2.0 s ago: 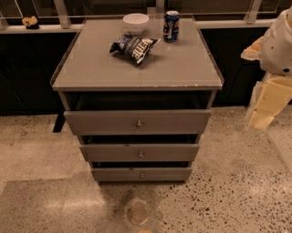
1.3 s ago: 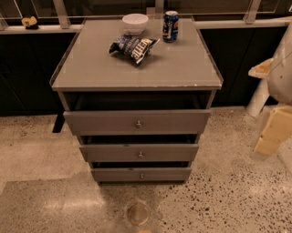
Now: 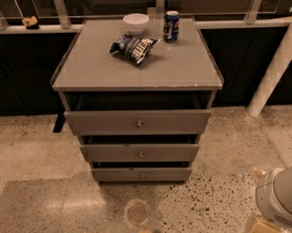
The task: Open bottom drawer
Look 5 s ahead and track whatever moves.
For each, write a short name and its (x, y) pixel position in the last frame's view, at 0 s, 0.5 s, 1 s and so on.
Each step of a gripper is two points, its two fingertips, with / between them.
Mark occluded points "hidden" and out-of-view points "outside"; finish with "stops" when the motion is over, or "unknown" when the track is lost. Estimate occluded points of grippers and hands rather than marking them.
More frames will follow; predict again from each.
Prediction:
robot gripper with yellow fingers: (252, 169)/(249, 230) (245, 178)/(240, 231) (244, 178)/(241, 231) (237, 188)/(240, 231) (224, 197)/(230, 231) (213, 199)/(219, 231) (203, 191)/(210, 231) (202, 189)/(209, 231) (195, 184)/(204, 231) (188, 180)/(199, 228) (182, 175)/(193, 222)

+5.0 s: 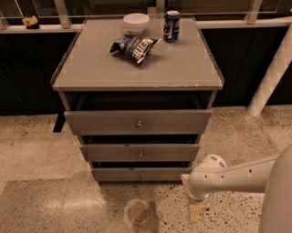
robot gripper with yellow fingers: (182, 175)/(193, 222) (180, 174)/(192, 218) (177, 172)/(190, 214) (176, 172)/(189, 212) (175, 174)/(188, 214) (174, 176)/(184, 214) (173, 171)/(180, 208) (172, 170)/(179, 207) (170, 168)/(176, 203) (168, 164)/(172, 197) (168, 163)/(171, 195)

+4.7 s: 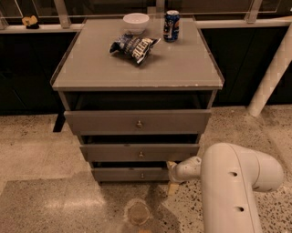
robot gripper with yellow fingers: (167, 162)/(171, 195) (168, 163)/(170, 195) (169, 164)/(170, 195) (169, 165)/(170, 194) (169, 166)/(169, 188) (169, 167)/(169, 183) (170, 168)/(169, 181) (170, 168)/(169, 181) (170, 170)/(169, 182) (171, 172)/(170, 182) (172, 173)/(171, 183)

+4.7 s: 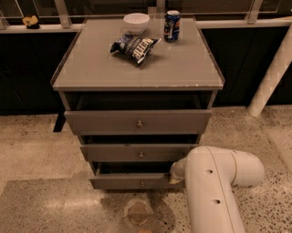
robot gripper with yellow fingers: (172, 173)/(171, 182) (172, 173)/(171, 183) (172, 173)/(171, 184) (172, 173)/(172, 184) (172, 173)/(172, 184) (172, 174)/(172, 184) (172, 175)/(172, 185) (172, 175)/(172, 185) (172, 176)/(172, 186) (172, 177)/(172, 187) (172, 179)/(172, 188)

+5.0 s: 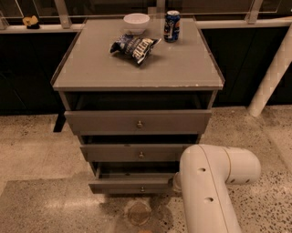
grey wooden drawer with brass knob: (141, 178) (141, 179) (141, 180) (141, 181) (141, 181) (141, 182) (141, 182) (141, 183) stops
robot gripper with yellow fingers: (172, 179)/(172, 188) (173, 180)/(173, 190) (173, 182)/(173, 191) (174, 183)/(174, 193) (174, 184)/(174, 193) (174, 185)/(174, 194) (174, 185)/(174, 195) (174, 188)/(174, 197) (173, 188)/(174, 198) (173, 190)/(174, 199) (172, 191)/(173, 201)

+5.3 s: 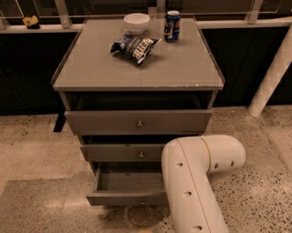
grey wooden drawer with brass knob: (141, 185) (141, 185) (141, 186) (141, 186) (141, 187) (141, 188) (141, 189) (141, 190) (141, 191) (141, 192) (141, 194)
robot gripper with yellow fingers: (172, 191)/(173, 201) (173, 192)/(173, 202) (173, 193)/(174, 203) (174, 194)/(174, 204) (174, 196)/(175, 205) (175, 197)/(175, 208) (176, 199)/(176, 210) (176, 200)/(176, 210) (177, 202)/(177, 214) (177, 205)/(177, 217) (177, 207)/(176, 219)

